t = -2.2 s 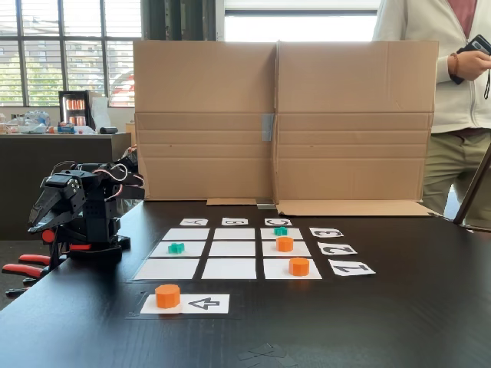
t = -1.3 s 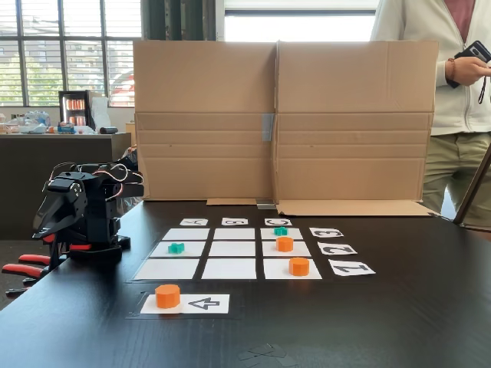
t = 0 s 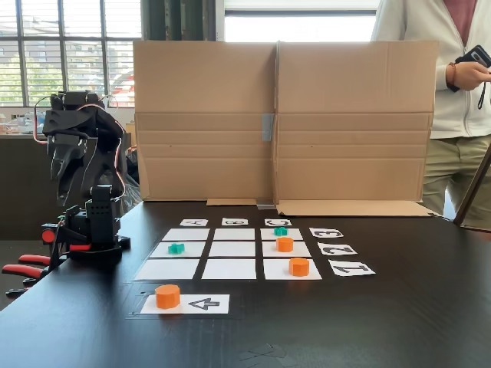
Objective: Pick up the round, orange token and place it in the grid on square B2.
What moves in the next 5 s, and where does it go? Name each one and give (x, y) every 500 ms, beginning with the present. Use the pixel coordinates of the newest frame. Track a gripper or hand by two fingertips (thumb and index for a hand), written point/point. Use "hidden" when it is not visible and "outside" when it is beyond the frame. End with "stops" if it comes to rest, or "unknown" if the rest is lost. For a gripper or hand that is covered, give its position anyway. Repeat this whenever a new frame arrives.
round orange token: (167, 296) (167, 296) (167, 296) (167, 296) (167, 296) (167, 296) (167, 296) (166, 296) (163, 295) (163, 291) (158, 251)
black robot gripper: (61, 206)/(59, 202) (64, 215)/(65, 211) (96, 235)/(121, 224) (128, 254)/(177, 238) (144, 271)/(203, 254) (149, 285)/(208, 273) (153, 297)/(209, 291) (152, 298)/(191, 300) (152, 297)/(177, 301) (152, 293)/(178, 297) (149, 257)/(173, 256)
bystander's hand: (489, 72)/(489, 77) (486, 66)/(489, 72) (484, 63)/(489, 70) (483, 61)/(489, 68) (483, 60)/(489, 68) (483, 60)/(489, 68) stops

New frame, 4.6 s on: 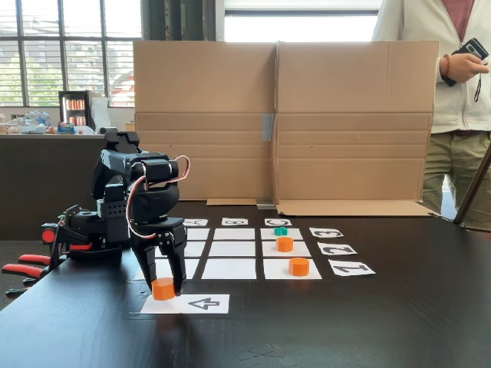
round orange token: (163, 289) (157, 242) (147, 197) (201, 178) (220, 194) (224, 217) (229, 240) stops
black robot gripper: (153, 291)/(178, 295) (148, 248)/(172, 246) (136, 206)/(163, 200) (192, 189)/(216, 179) (211, 203)/(232, 195) (215, 224)/(235, 219) (219, 245)/(239, 242) (213, 243)/(248, 228) (207, 241)/(257, 214) (143, 183)/(162, 160) (51, 193)/(52, 182)
bystander's hand: (482, 62)/(488, 70) (485, 64)/(489, 71) (487, 65)/(489, 72) (486, 65)/(489, 72) outside outside outside outside (437, 159)/(428, 163) outside outside

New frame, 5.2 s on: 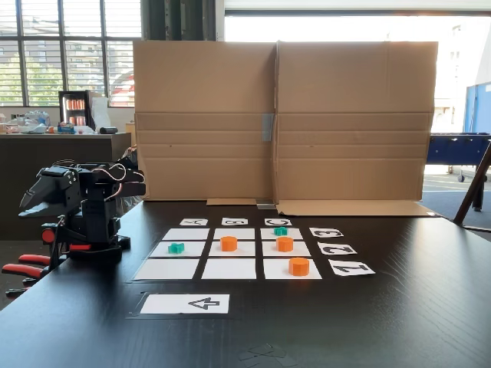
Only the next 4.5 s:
black robot gripper: (18, 215)/(20, 206) (25, 229)/(27, 222) stops

